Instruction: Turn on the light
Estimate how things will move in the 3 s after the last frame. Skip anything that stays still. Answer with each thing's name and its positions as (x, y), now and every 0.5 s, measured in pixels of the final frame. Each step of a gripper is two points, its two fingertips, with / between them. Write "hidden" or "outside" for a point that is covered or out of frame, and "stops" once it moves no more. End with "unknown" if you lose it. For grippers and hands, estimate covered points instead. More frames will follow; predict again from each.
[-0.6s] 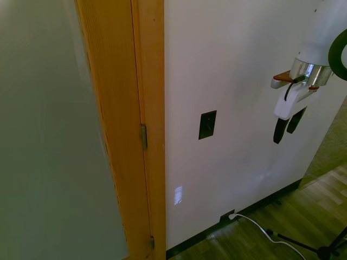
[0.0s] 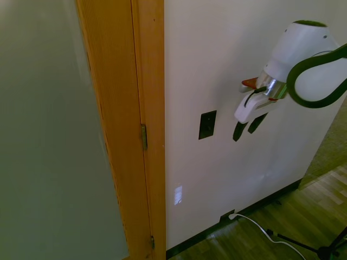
robot gripper: (235, 141)/(250, 133) (209, 133)/(226, 126) (202, 136)/(216, 129) (204, 135)/(216, 130) (205, 132)/(212, 129) (207, 129)/(211, 127) (208, 127)/(211, 125)

